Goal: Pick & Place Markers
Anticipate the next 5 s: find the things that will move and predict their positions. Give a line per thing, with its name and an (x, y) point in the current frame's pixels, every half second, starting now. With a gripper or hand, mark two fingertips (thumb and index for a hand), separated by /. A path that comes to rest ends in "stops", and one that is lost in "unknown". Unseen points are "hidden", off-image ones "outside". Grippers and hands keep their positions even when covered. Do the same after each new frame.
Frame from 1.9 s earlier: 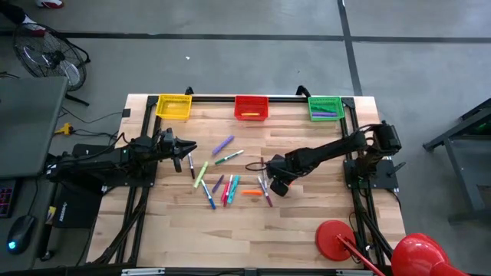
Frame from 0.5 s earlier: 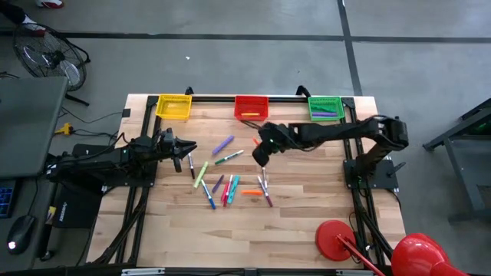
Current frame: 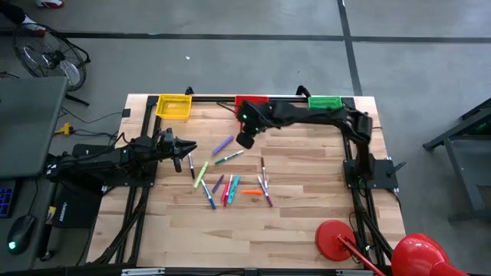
hand on the left: outside outside outside (245, 252)/(252, 250) (244, 251)/(251, 249) (243, 249)/(250, 248) (244, 249)/(251, 248) (243, 255)/(250, 253) (243, 261)/(249, 258) (242, 265)/(248, 262) outside
hand on the right: outside outside outside (280, 271)/(275, 252) (279, 270)/(273, 251) (278, 270)/(272, 251) (278, 270)/(272, 251) (278, 272)/(275, 258) (278, 274)/(278, 265) (278, 274)/(281, 271) outside
robot's right gripper: (245, 128)/(246, 127) (249, 106)/(250, 105) (256, 101)/(256, 100) (256, 107)/(256, 106) (254, 110)/(254, 109) (253, 111)/(253, 110) (253, 112)/(253, 110) (253, 113)/(253, 109) (252, 108)/(254, 103) (252, 112)/(259, 107) (251, 131)/(259, 125)

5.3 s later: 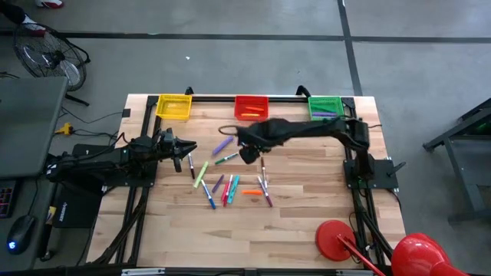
robot's right gripper: (256, 150)/(265, 144) (263, 167)/(271, 163) (260, 174)/(269, 170) (261, 177)/(269, 173) (263, 182)/(271, 179) (265, 181)/(270, 179) (266, 183)/(269, 182) (268, 182)/(268, 182) (270, 180)/(270, 180) (268, 177)/(268, 177) (250, 161)/(250, 161)

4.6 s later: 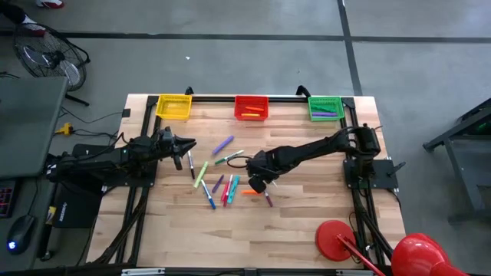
white marker with brown cap: (269, 172) hidden (226, 137) (219, 126) (219, 129) (219, 131) (219, 133) (219, 134) (217, 132) (207, 122) (191, 107)
robot's left gripper: (195, 141)/(196, 143) (195, 138)/(195, 140) (192, 135)/(189, 141) (200, 128)/(199, 137) (220, 127)/(220, 138) (228, 122)/(229, 132) (229, 129)/(229, 130) (229, 130)/(229, 131) (229, 129)/(229, 130) (217, 115)/(218, 116) (198, 95)/(198, 95)
robot's right gripper: (266, 176)/(266, 176) (246, 157)/(246, 157) (227, 140)/(227, 140) (220, 130)/(220, 130) (219, 133)/(219, 133) (219, 136)/(219, 136) (219, 137)/(219, 137) (219, 138)/(219, 137) (223, 140)/(226, 134) (249, 146)/(253, 140) (255, 146)/(260, 140)

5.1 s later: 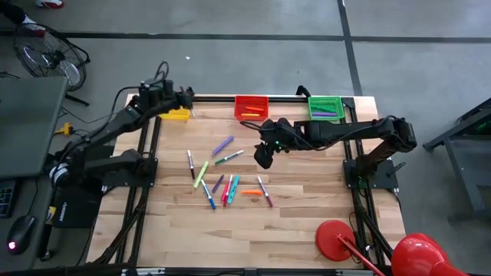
white marker with brown cap: (187, 103) (179, 96) (173, 103) (173, 103) (173, 103) (172, 103) (172, 103) (172, 103) (178, 108) stops
black handheld camera: hidden (143, 271) (137, 267) (138, 264) (139, 262) (139, 261) (140, 261) (140, 261) (140, 261) (140, 266) hidden
hand on the right: outside outside (152, 274)/(154, 269) (153, 274)/(156, 264) (153, 272)/(157, 259) (153, 272)/(157, 257) (153, 271)/(157, 256) (153, 270)/(157, 255) (155, 270)/(158, 255) outside outside
robot's left gripper: (193, 92)/(193, 92) (177, 86)/(177, 86) (168, 99)/(168, 98) (168, 99)/(168, 98) (169, 102)/(169, 101) (169, 102)/(169, 101) (169, 102)/(170, 101) (169, 103)/(170, 100) (171, 105)/(172, 97) (177, 94)/(181, 88) (183, 92)/(188, 90)

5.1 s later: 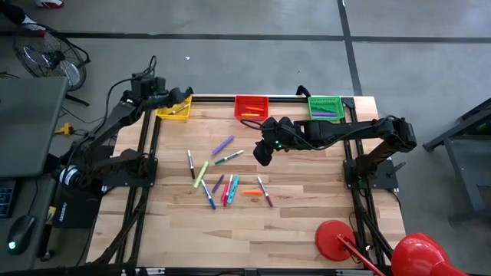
robot's left gripper: (186, 95)/(191, 94) (182, 124)/(188, 123) (181, 136)/(187, 137) (187, 143)/(190, 149) (180, 153)/(188, 155) (186, 157)/(194, 158) (186, 161)/(194, 161) (186, 169)/(194, 170) (188, 169)/(194, 170) (192, 168)/(193, 168) (196, 163)/(197, 163)
robot's right gripper: (256, 143)/(261, 138) (256, 144)/(261, 138) (256, 144)/(261, 138) (257, 146)/(261, 140) (257, 149)/(261, 142) (257, 152)/(261, 146) (257, 156)/(261, 149) stops

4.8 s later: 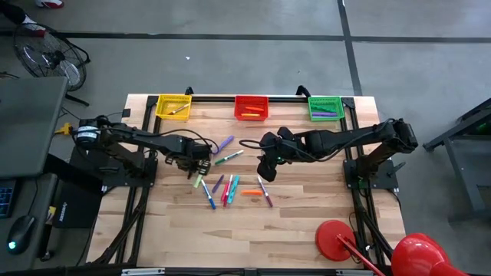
white marker with black cap: (193, 165) (199, 153) hidden hidden hidden hidden (176, 100) stops
black handheld camera: hidden hidden (158, 272) (165, 262) (165, 258) (164, 255) (162, 252) (161, 250) (160, 249) (161, 254) (161, 258)
hand on the left: outside outside outside (141, 272)/(140, 261) (142, 266)/(140, 254) (142, 262)/(140, 249) (141, 260)/(138, 246) (141, 256)/(139, 242) (141, 254)/(140, 238) outside outside
robot's left gripper: (192, 167)/(193, 167) (200, 150)/(201, 151) (190, 112)/(191, 113) (178, 101)/(178, 102) (176, 96)/(176, 97) (173, 94)/(173, 95) (171, 87)/(171, 89) (175, 85)/(175, 87) (176, 85)/(176, 86) (188, 98)/(189, 99) (187, 91)/(188, 90)

